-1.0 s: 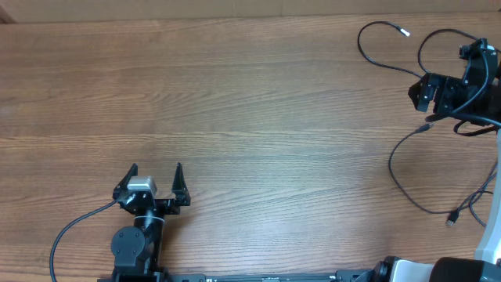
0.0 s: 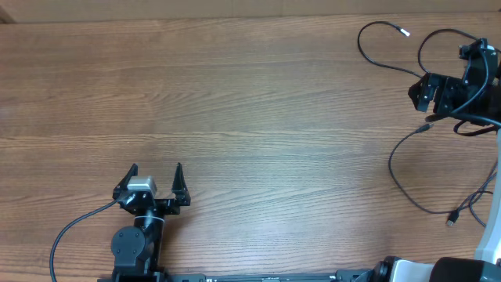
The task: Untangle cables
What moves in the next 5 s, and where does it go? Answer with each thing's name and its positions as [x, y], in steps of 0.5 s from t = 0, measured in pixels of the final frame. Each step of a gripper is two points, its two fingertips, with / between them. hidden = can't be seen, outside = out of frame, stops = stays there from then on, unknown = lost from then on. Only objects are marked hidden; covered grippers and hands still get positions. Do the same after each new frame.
robot's right gripper: [411, 92]/[453, 99] [422, 65]/[470, 67] [392, 93]/[437, 83] [377, 132]/[421, 120] [368, 150]/[403, 146] [366, 156]/[401, 155] [357, 157]/[394, 155] [349, 161]/[390, 153] stops

